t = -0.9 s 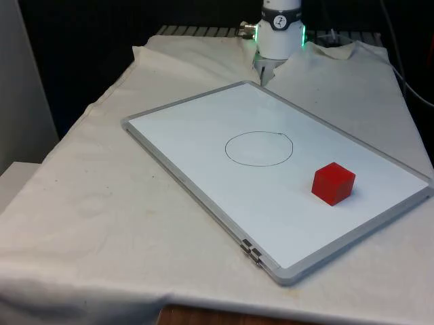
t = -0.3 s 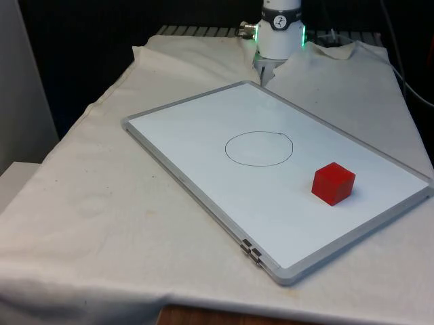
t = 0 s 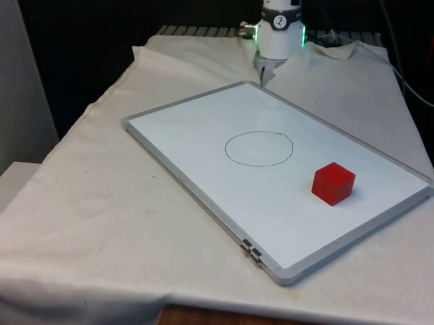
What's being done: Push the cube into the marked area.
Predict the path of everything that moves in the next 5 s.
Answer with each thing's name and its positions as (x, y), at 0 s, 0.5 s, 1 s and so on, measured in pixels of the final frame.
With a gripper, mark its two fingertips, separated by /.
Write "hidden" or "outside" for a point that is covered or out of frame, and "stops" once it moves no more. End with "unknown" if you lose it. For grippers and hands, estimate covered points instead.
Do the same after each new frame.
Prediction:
red cube: (333, 183) (333, 183) (333, 183) (333, 183) (333, 183) (333, 183) (333, 183) (333, 183) (333, 183) (325, 179) (315, 171)
black robot gripper: (294, 4)/(297, 4) (315, 18)/(319, 18) (344, 36)/(349, 37) (373, 63)/(377, 64) (393, 104)/(399, 104) (389, 133)/(394, 134) (383, 161)/(389, 162) (374, 182)/(378, 182) (359, 193)/(364, 194) (340, 190)/(344, 191) (325, 183)/(329, 184)

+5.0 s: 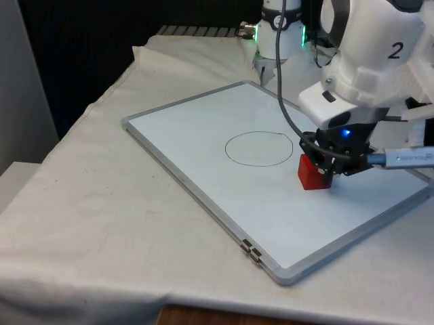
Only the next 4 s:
red cube: (315, 171) (307, 165) (295, 160) (283, 155) (277, 148) (274, 143) stops
black robot gripper: (325, 183)/(329, 184) (321, 177)/(325, 178) (308, 172)/(311, 173) (291, 168)/(295, 169) (281, 163)/(285, 164) (280, 159)/(283, 160) (283, 154)/(287, 155) (290, 145)/(293, 147) (297, 140)/(300, 142)

